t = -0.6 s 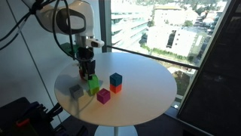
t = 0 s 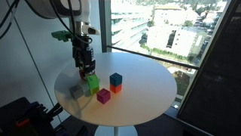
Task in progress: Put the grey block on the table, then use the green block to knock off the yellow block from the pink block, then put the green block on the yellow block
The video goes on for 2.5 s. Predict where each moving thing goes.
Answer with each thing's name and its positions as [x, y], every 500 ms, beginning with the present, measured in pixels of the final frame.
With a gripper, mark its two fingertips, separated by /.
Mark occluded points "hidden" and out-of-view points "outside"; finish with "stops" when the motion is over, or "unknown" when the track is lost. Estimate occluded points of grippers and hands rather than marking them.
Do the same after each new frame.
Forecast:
gripper: [86, 72]/[78, 68] [82, 65]/[72, 61] [82, 55]/[70, 53] [81, 48]/[68, 45] [80, 44]/[68, 41] [80, 43]/[68, 41]

